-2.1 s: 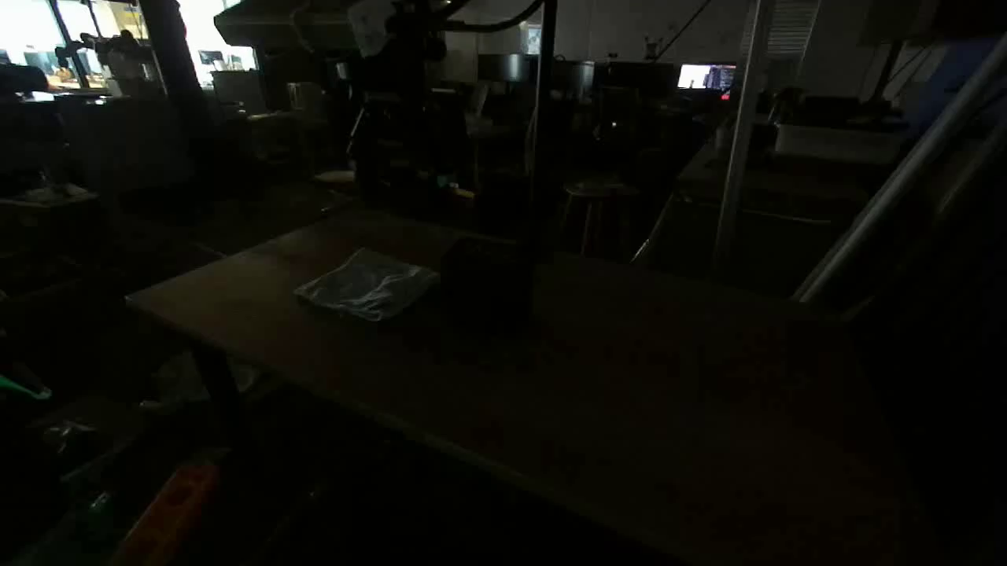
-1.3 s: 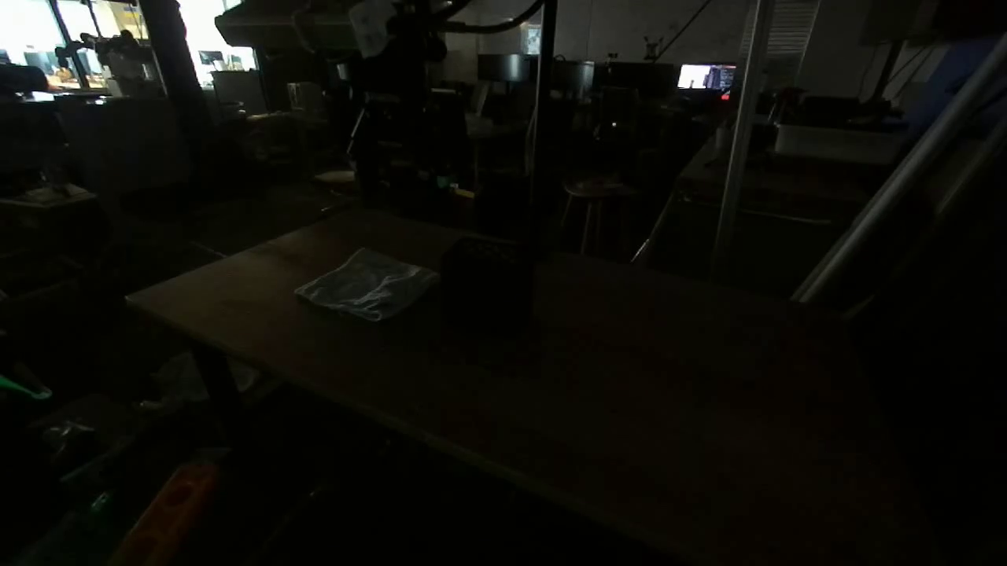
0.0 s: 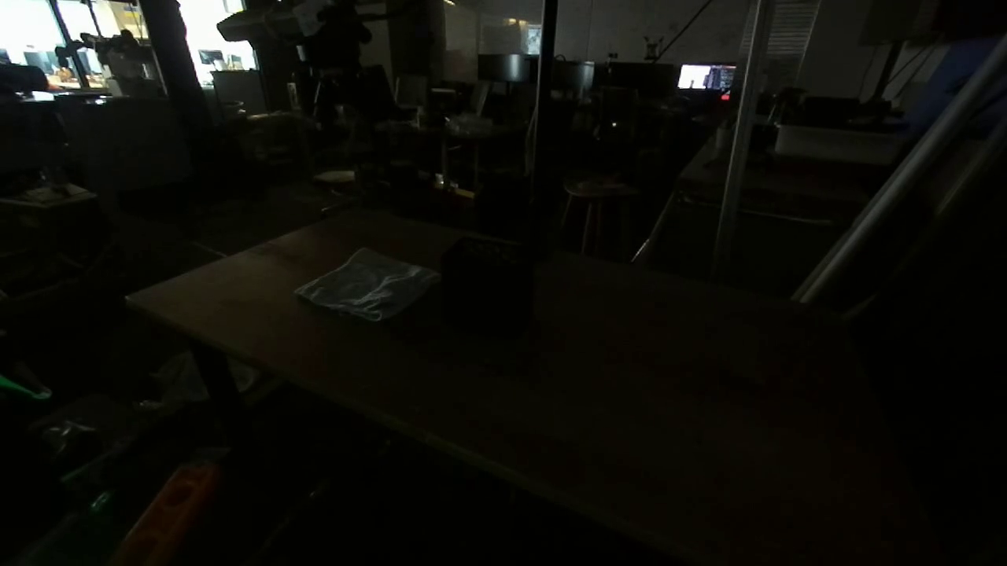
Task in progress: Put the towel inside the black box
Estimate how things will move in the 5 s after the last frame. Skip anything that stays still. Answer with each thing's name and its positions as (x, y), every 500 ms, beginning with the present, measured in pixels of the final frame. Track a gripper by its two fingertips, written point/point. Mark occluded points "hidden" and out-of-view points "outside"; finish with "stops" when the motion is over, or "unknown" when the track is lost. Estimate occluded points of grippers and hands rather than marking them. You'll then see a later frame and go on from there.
light-coloured towel: (367, 285) (367, 285) (367, 285) (367, 285) (367, 285) (367, 285) (369, 284) (375, 283) (385, 279) (382, 237) (369, 196)
black robot gripper: (318, 135)/(373, 137) (334, 126)/(381, 130) (351, 152)/(393, 157) (364, 194)/(402, 200) (364, 229)/(400, 233) (365, 262)/(398, 265) (368, 269)/(398, 276) (387, 269)/(396, 273) (400, 256)/(408, 259) (386, 197)/(393, 200) (365, 141)/(374, 143)

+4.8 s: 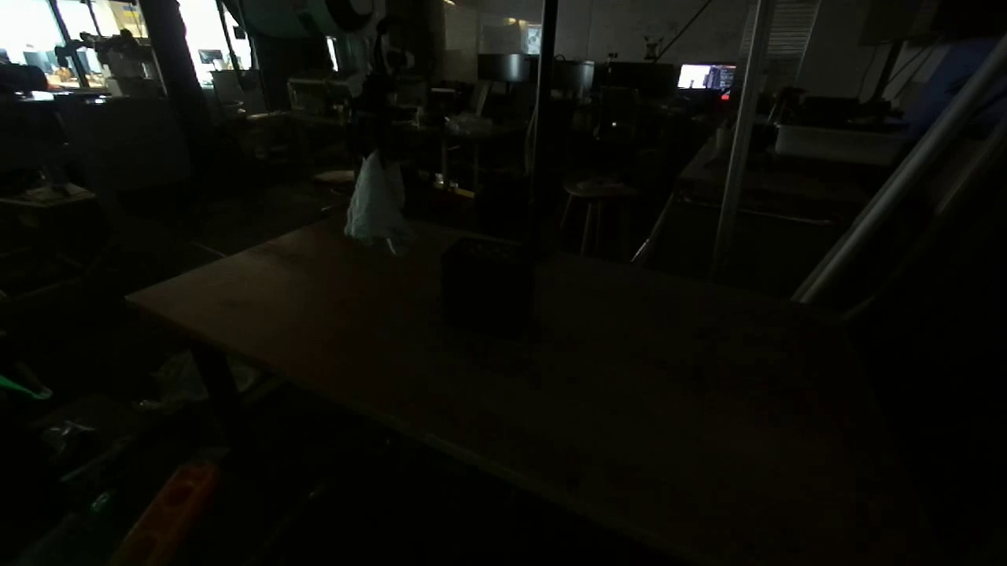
light-coloured towel: (376, 204) (364, 185) (417, 208) (477, 221) (489, 241) (486, 261) (481, 264) (447, 255) (432, 252) stops
black box: (486, 283) (486, 283) (486, 283) (486, 283) (486, 283) (486, 283) (486, 283) (458, 278) (444, 275) stops
black robot gripper: (371, 154)/(379, 156) (361, 125)/(370, 127) (412, 141)/(423, 143) (467, 153)/(478, 154) (480, 178)/(491, 179) (480, 223)/(491, 225) (477, 247)/(488, 250) (441, 254)/(452, 257) (422, 253)/(443, 257) (412, 240)/(444, 246) (405, 221)/(445, 228)

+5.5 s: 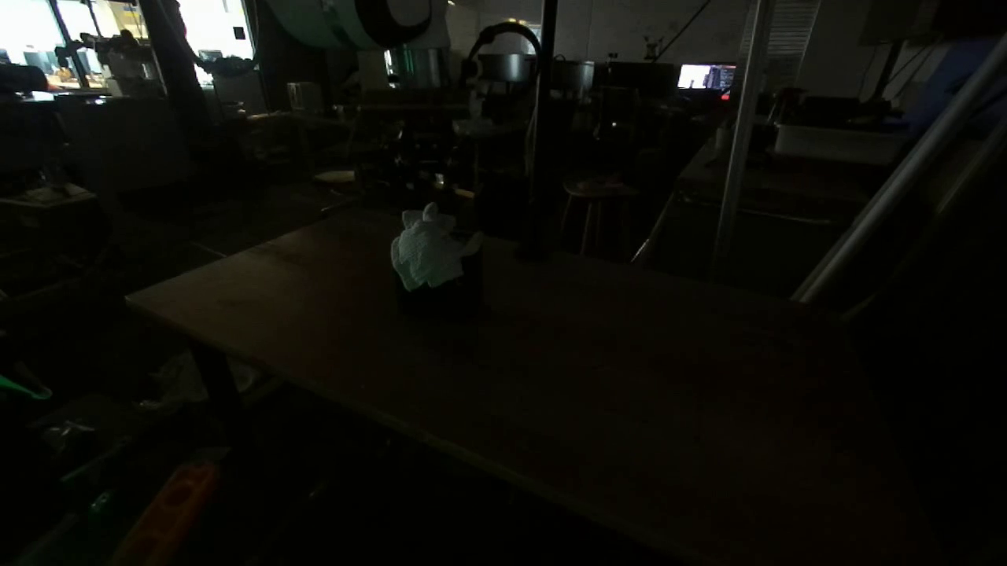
light-coloured towel: (430, 250) (430, 250) (430, 249) (430, 247) (434, 242) (439, 235) stops
black robot gripper: (396, 201)/(445, 209) (396, 198)/(445, 206) (398, 203)/(443, 211) (403, 220)/(437, 226) (414, 225)/(439, 231) (426, 228)/(442, 232) (433, 228)/(447, 231) (414, 211)/(457, 218) (406, 193)/(453, 199) (405, 187)/(448, 193) (410, 184)/(435, 189)

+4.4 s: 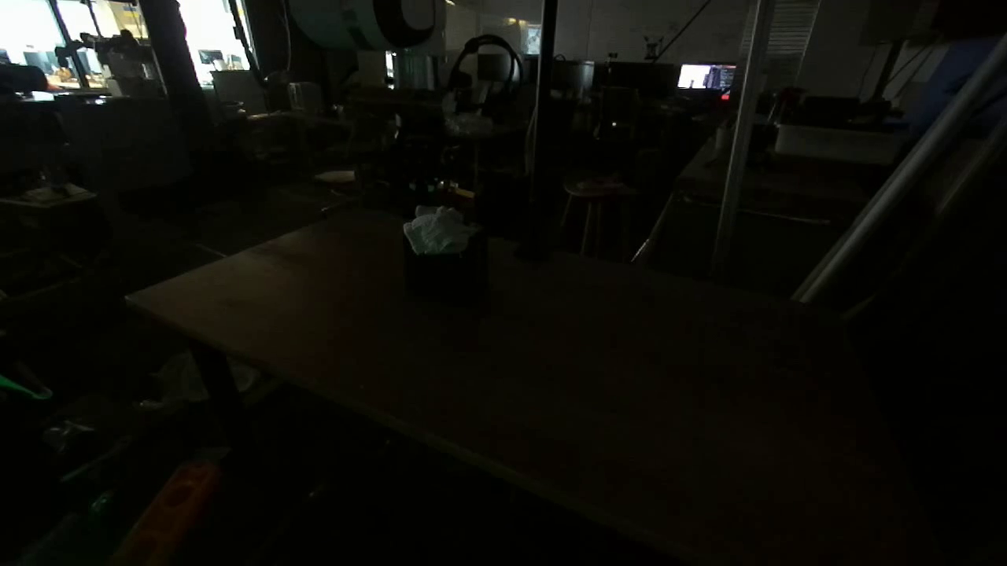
light-coloured towel: (439, 234) (439, 234) (441, 235) (442, 236) (444, 238) (446, 249) stops
black robot gripper: (404, 189)/(452, 195) (409, 183)/(435, 188) (417, 194)/(437, 198) (425, 207)/(440, 210) (433, 221)/(442, 223) (437, 245)/(447, 246) (441, 258)/(451, 259) (440, 248)/(449, 249) (434, 220)/(443, 222) (426, 200)/(436, 201) (426, 200)/(435, 202)

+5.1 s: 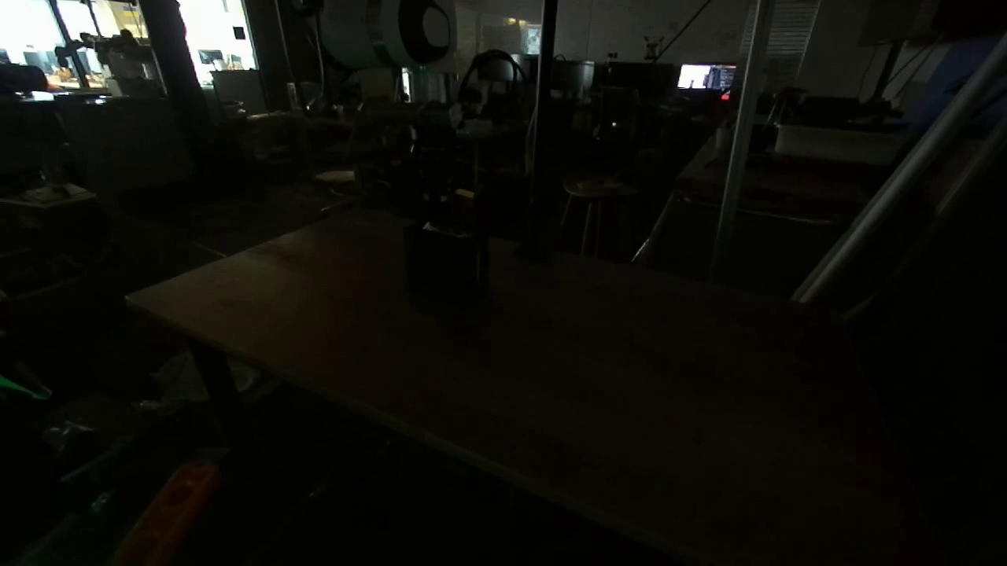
black robot gripper: (426, 201)/(436, 203) (424, 207)/(434, 208) (422, 212)/(432, 214) (422, 221)/(431, 223) (423, 224)/(432, 226) (426, 220)/(435, 221) (429, 219)/(438, 220) (431, 224)/(441, 226) (433, 233)/(443, 234) (433, 251)/(443, 253) (432, 265)/(441, 267)

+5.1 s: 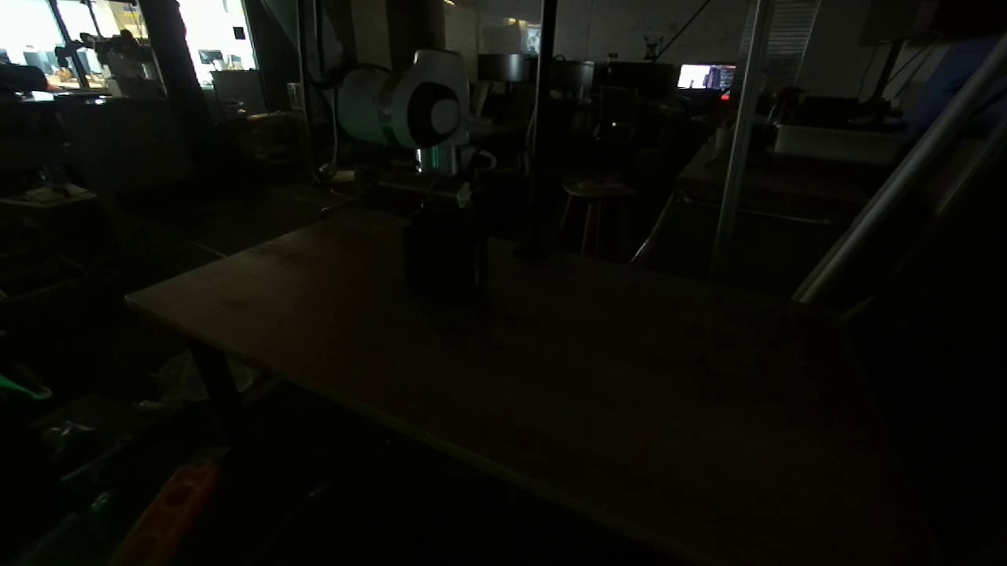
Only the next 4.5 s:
black robot gripper: (431, 267)/(441, 269) (428, 270)/(438, 272) (424, 266)/(433, 267) (419, 260)/(428, 261) (410, 225)/(432, 227) (393, 192)/(438, 196) (367, 185)/(422, 184) (333, 192)/(388, 185) (324, 192)/(380, 184) (323, 189)/(379, 181)

